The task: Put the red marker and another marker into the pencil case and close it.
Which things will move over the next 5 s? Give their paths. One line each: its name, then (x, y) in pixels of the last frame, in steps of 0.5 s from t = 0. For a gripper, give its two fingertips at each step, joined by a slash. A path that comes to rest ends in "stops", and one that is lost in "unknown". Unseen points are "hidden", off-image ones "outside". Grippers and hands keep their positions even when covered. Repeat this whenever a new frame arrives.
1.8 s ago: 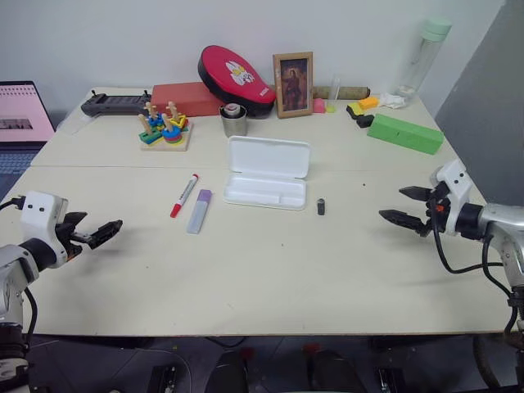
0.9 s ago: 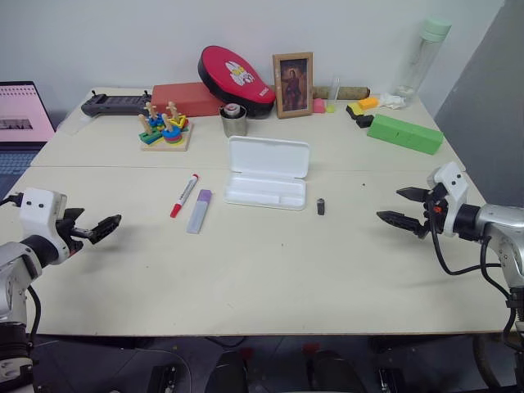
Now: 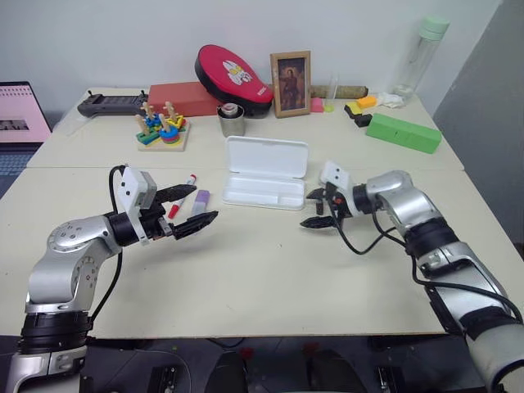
white pencil case: (265, 173) (265, 173) (267, 174) (266, 185) (264, 195) (262, 200) (268, 198) stops
red and white marker: (182, 196) (182, 196) (182, 196) (179, 198) (178, 198) (178, 198) (184, 196) (184, 196) (184, 196) (178, 188) (211, 192)
left gripper: (218, 213)/(196, 188) (220, 216)/(201, 189) (220, 218)/(201, 191) (219, 221)/(200, 195) (219, 223)/(199, 198) (217, 223)/(196, 199) (187, 199)/(157, 192) (193, 200)/(165, 194) (190, 197)/(175, 194) (185, 191)/(175, 187) (216, 195)/(210, 190)
right gripper: (300, 223)/(306, 197) (284, 226)/(290, 199) (285, 217)/(287, 205) (288, 225)/(289, 216) (289, 233)/(289, 224) (285, 238)/(282, 220) (278, 228)/(277, 189) (278, 209)/(285, 173) (279, 200)/(289, 166) (288, 194)/(299, 159) (303, 192)/(315, 156)

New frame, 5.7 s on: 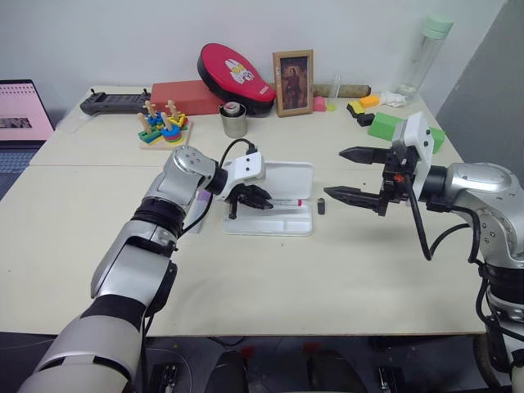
red and white marker: (272, 201) (269, 206) (269, 213) stops
purple-capped highlighter: (199, 211) (199, 211) (199, 211) hidden (204, 210) (204, 210) (199, 197) (205, 185) (238, 203) (257, 216) (258, 219)
left gripper: (273, 206)/(271, 197) (272, 210)/(269, 202) (270, 211)/(264, 193) (254, 201)/(228, 186) (222, 208)/(191, 207) (213, 219)/(190, 217) (203, 209)/(187, 205) (205, 197)/(192, 189) (230, 210)/(225, 198) (244, 222)/(245, 206) (246, 224)/(246, 208)
right gripper: (323, 189)/(339, 153) (324, 188)/(341, 151) (324, 188)/(340, 152) (318, 192)/(331, 154) (301, 199)/(309, 160) (299, 201)/(307, 162) (305, 200)/(313, 161) (316, 199)/(325, 160) (318, 200)/(331, 160) (321, 198)/(335, 160) (320, 198)/(335, 160)

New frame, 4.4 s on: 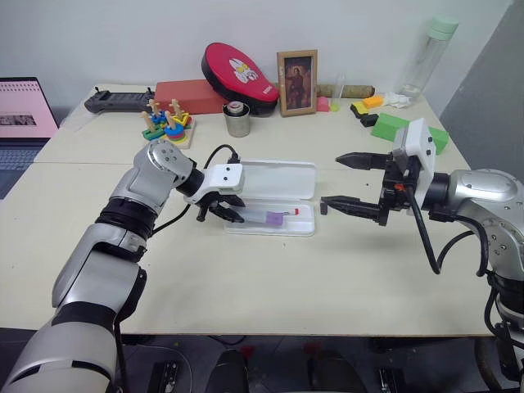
small black eraser: (323, 207) (324, 207) (325, 207) (323, 207) (322, 206) (322, 206) (323, 205) (325, 188) (300, 214) (296, 224) (295, 224)
left gripper: (244, 221)/(245, 205) (246, 224)/(246, 208) (249, 228)/(249, 209) (267, 223)/(264, 193) (287, 207)/(271, 179) (284, 202)/(267, 174) (282, 196)/(264, 170) (260, 207)/(243, 180) (243, 219)/(230, 188) (242, 221)/(229, 189) (236, 215)/(221, 186)
right gripper: (321, 198)/(335, 160) (320, 198)/(335, 160) (320, 197)/(336, 160) (309, 196)/(329, 166) (320, 204)/(340, 188) (319, 204)/(333, 194) (320, 205)/(327, 200) (322, 191)/(329, 184) (298, 217)/(304, 209) (292, 226)/(299, 214) (290, 216)/(298, 190)

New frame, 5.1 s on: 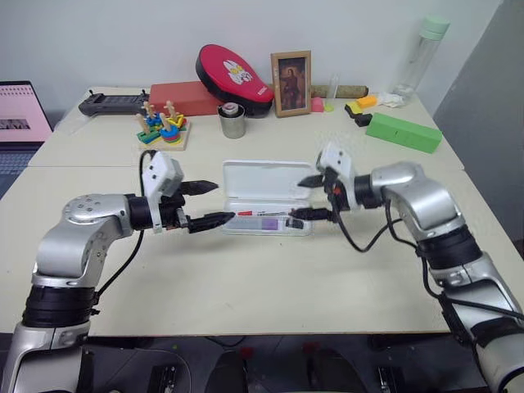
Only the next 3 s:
white pencil case: (269, 198) (269, 198) (263, 199) (261, 205) (261, 215) stops
left gripper: (235, 214)/(219, 186) (216, 184)/(192, 163) (213, 180)/(188, 161) (214, 185)/(190, 165) (215, 193)/(193, 171) (217, 197)/(195, 175) (219, 200)/(197, 178)
right gripper: (289, 214)/(297, 184) (286, 159)/(299, 142) (288, 155)/(294, 149) (285, 177)/(288, 174) (284, 208)/(286, 204) (283, 215)/(286, 211) (283, 215)/(286, 211)

